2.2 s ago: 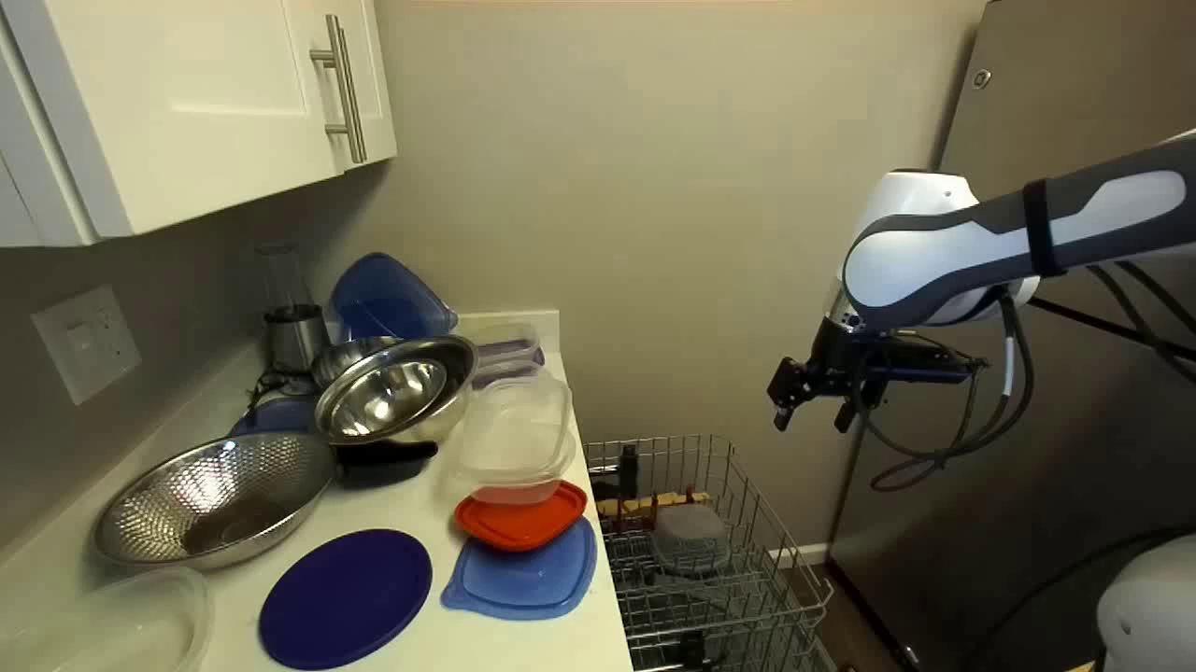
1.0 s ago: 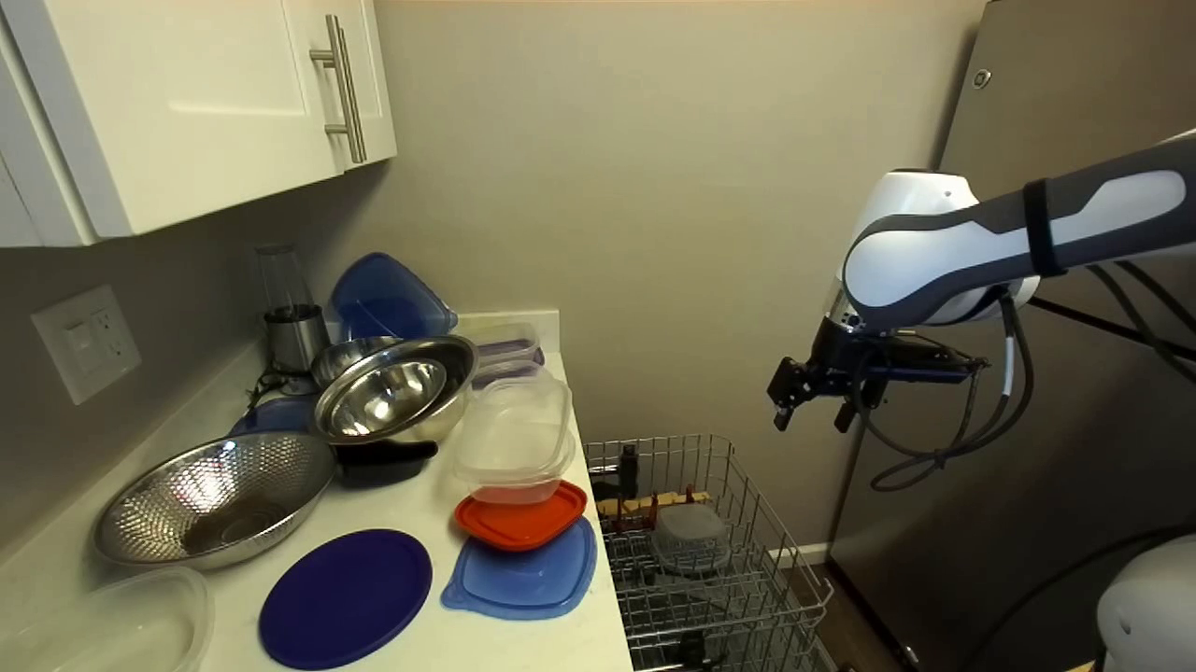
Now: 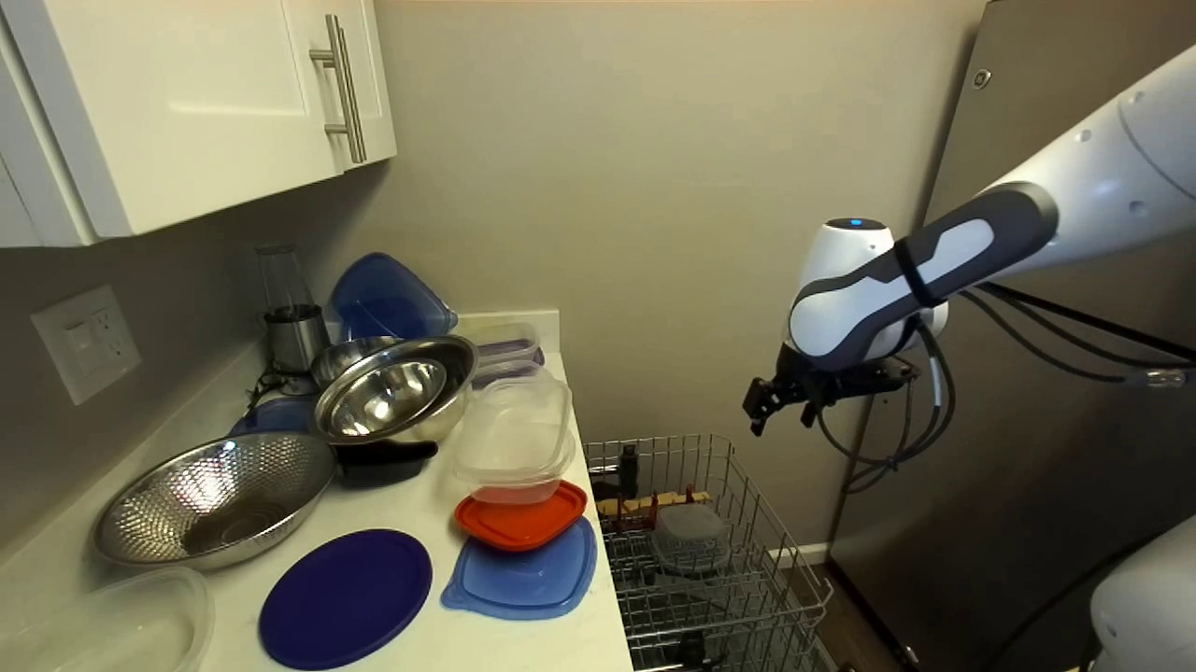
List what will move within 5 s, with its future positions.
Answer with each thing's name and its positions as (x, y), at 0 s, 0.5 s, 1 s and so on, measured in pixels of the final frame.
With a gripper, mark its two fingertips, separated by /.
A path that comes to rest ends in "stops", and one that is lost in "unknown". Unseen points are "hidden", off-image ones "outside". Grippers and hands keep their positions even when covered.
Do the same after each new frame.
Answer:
gripper: (806, 424)/(760, 432) (756, 432)/(718, 444) (734, 438)/(697, 449) (733, 437)/(697, 448) (721, 460)/(696, 491) (705, 498)/(697, 544) (704, 506)/(698, 552) (694, 490)/(688, 533) (692, 490)/(686, 533) (700, 486)/(695, 529) (710, 500)/(710, 541)

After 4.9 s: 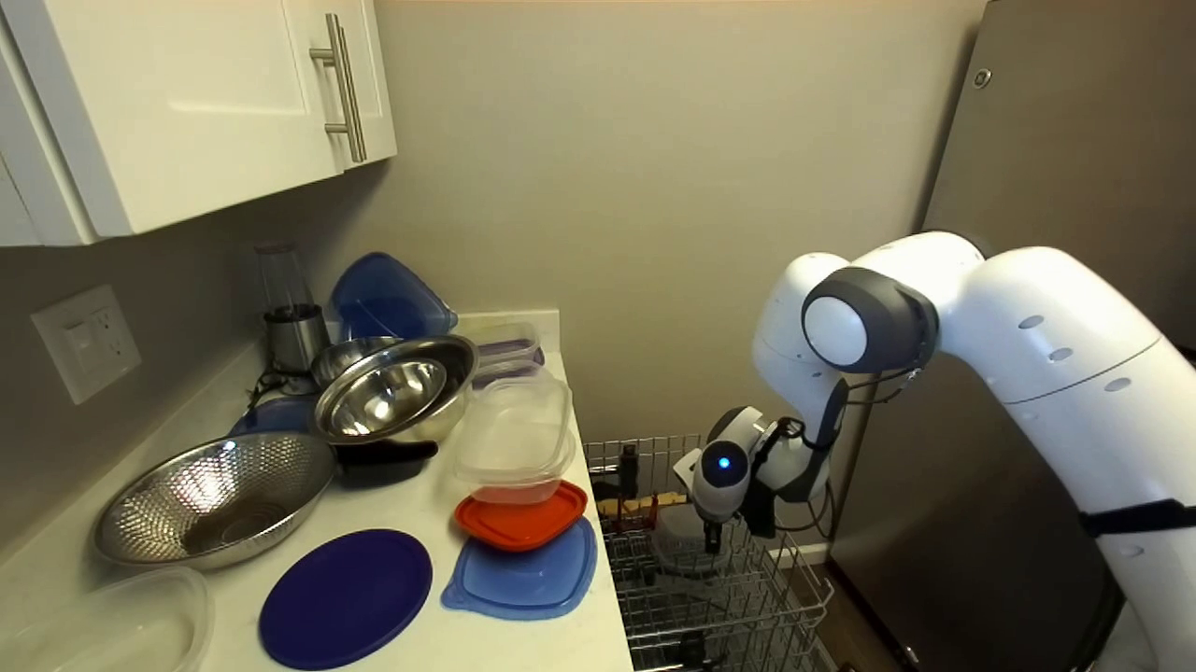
gripper: (711, 499)/(710, 541) (697, 501)/(697, 542) (697, 507)/(695, 546) (695, 511)/(696, 550) (695, 512)/(699, 552) (698, 510)/(705, 550) (713, 526)/(723, 566) (717, 528)/(728, 569) (718, 528)/(729, 569) (718, 528)/(729, 568) (697, 527)/(706, 567)

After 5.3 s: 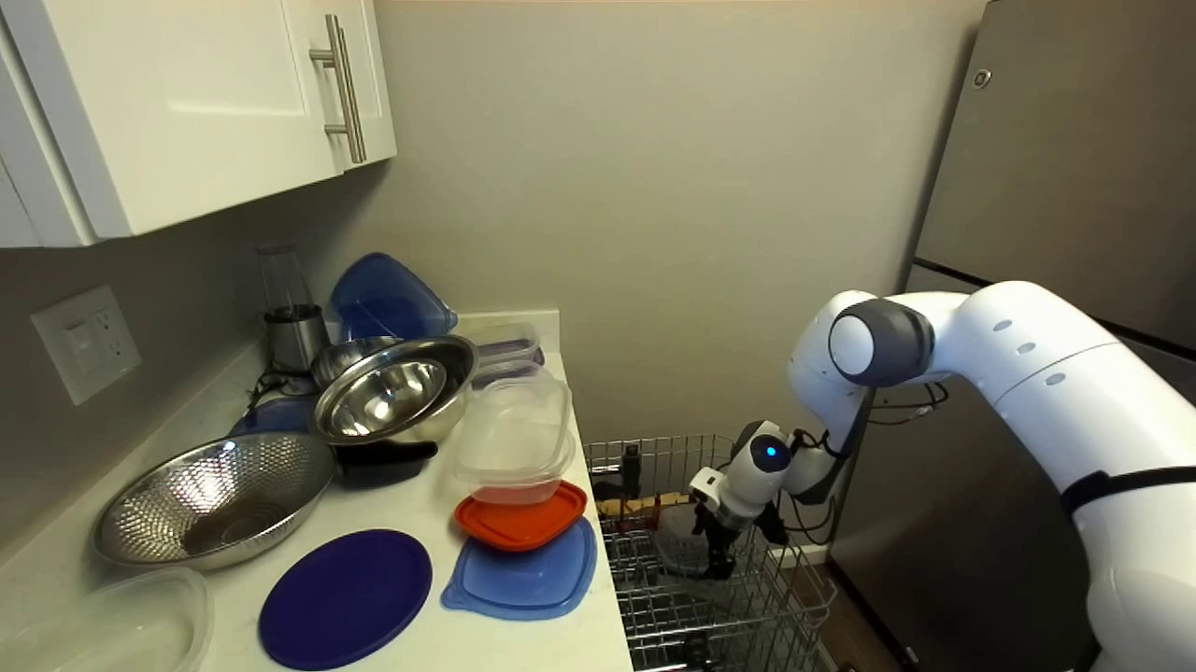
gripper: (697, 535)/(708, 574) (702, 539)/(718, 577) (702, 539)/(718, 577) (701, 539)/(718, 577) (700, 540)/(720, 577) (694, 534)/(714, 571) (695, 519)/(715, 557) (698, 518)/(717, 555) (676, 522)/(693, 561) (685, 528)/(702, 567) (689, 531)/(708, 569)

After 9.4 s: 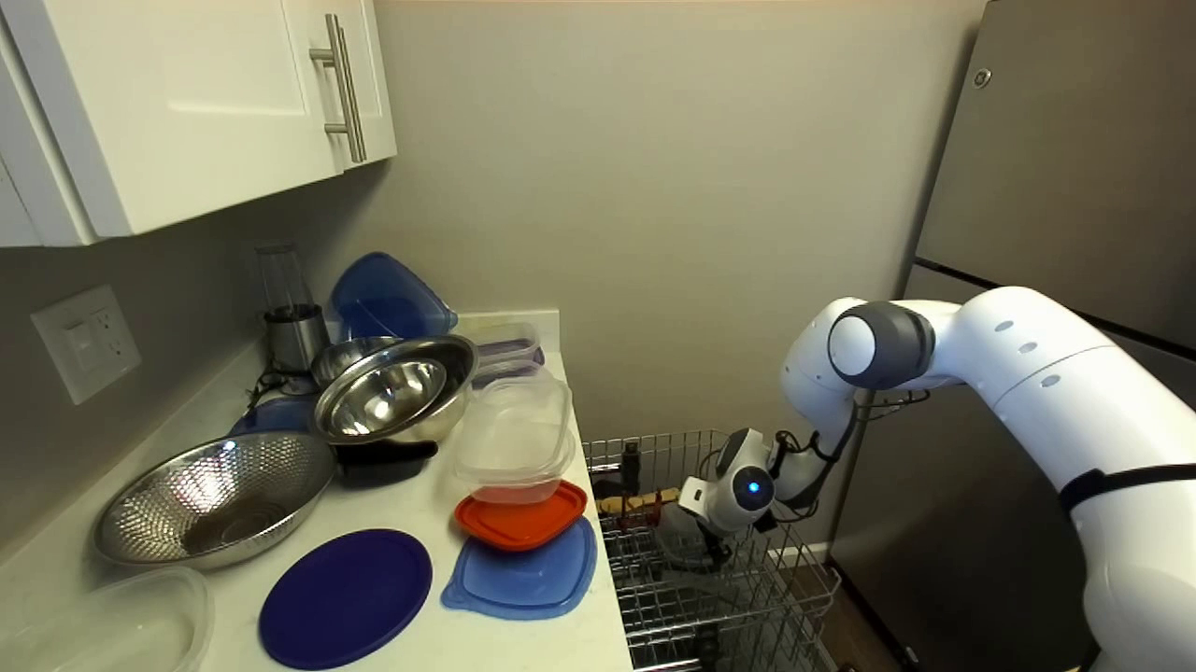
clear plastic container: (693, 534) (692, 531) (690, 525) (690, 520) stops
gripper: (690, 513)/(706, 551) (689, 506)/(705, 544) (688, 493)/(704, 530) (687, 475)/(703, 512) (686, 467)/(701, 504) (688, 461)/(699, 498) (681, 444)/(690, 480) (685, 436)/(694, 471) (678, 436)/(687, 471) (669, 432)/(681, 467) (662, 435)/(675, 471)

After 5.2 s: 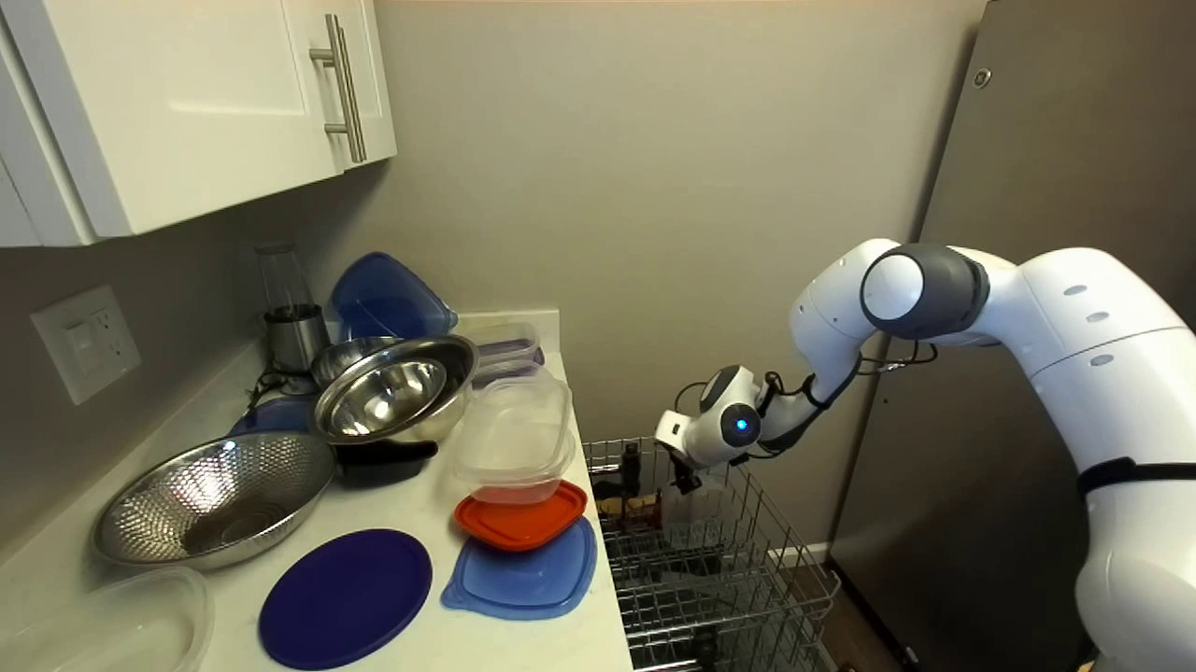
clear plastic container: (690, 511) (689, 511) (688, 511) (688, 511) (688, 511) (688, 511) (688, 511) (686, 507) (684, 499) (688, 479) (691, 465)
gripper: (658, 444)/(673, 480) (667, 469)/(683, 506) (686, 487)/(702, 524) (678, 483)/(696, 520) (684, 481)/(705, 515) (679, 474)/(701, 506) (684, 476)/(696, 494) (688, 472)/(691, 476) (683, 461)/(685, 465) (676, 441)/(678, 445) (675, 432)/(676, 436)

